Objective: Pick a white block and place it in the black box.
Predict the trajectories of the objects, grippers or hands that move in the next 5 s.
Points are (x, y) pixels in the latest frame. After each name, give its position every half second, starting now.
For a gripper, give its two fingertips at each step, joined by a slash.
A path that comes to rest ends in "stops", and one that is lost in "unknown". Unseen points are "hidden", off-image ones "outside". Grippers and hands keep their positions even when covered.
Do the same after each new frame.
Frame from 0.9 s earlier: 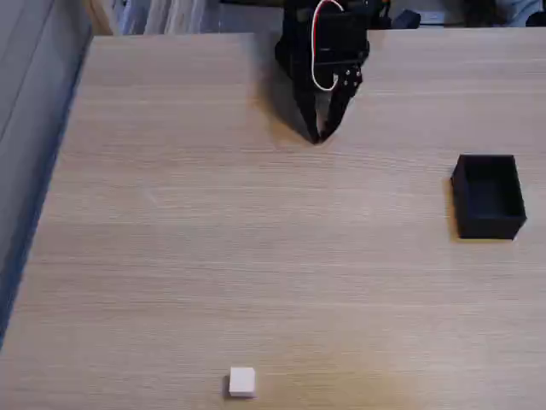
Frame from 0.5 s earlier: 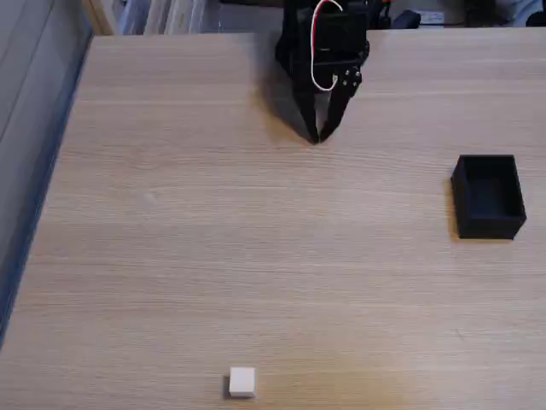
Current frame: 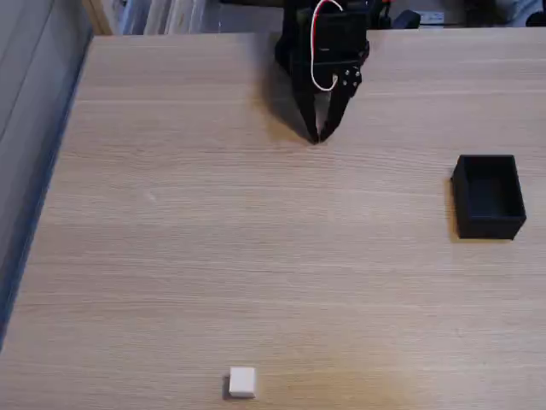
gripper: (320, 140)/(320, 140) (319, 139)/(319, 139) (322, 134)/(323, 134) (313, 149)/(350, 153) (289, 204)/(339, 215) (262, 268)/(312, 283) (235, 317)/(285, 334) (224, 337)/(274, 356) (227, 356)/(278, 373) (226, 372)/(276, 388) (220, 380)/(269, 396)

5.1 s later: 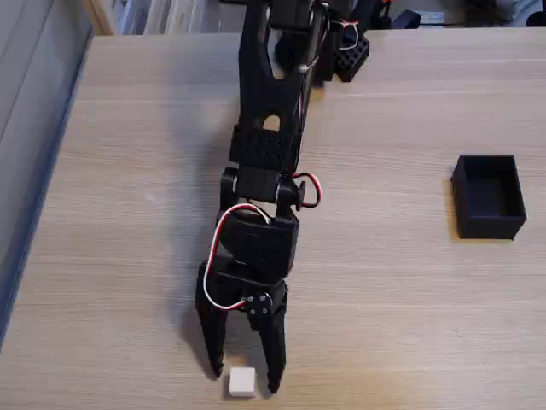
white block: (242, 382) (242, 382) (229, 380) (280, 327) (330, 274) (382, 233) (435, 210) (488, 188) (495, 187) (490, 190) (491, 192)
gripper: (219, 383)/(268, 399) (218, 388)/(261, 401) (220, 388)/(236, 392) (219, 373)/(235, 378) (262, 305)/(278, 309) (400, 224)/(418, 221) (472, 193)/(489, 186) (481, 201)/(495, 193) (486, 200)/(500, 192) (482, 188)/(512, 174) (461, 178)/(481, 170)

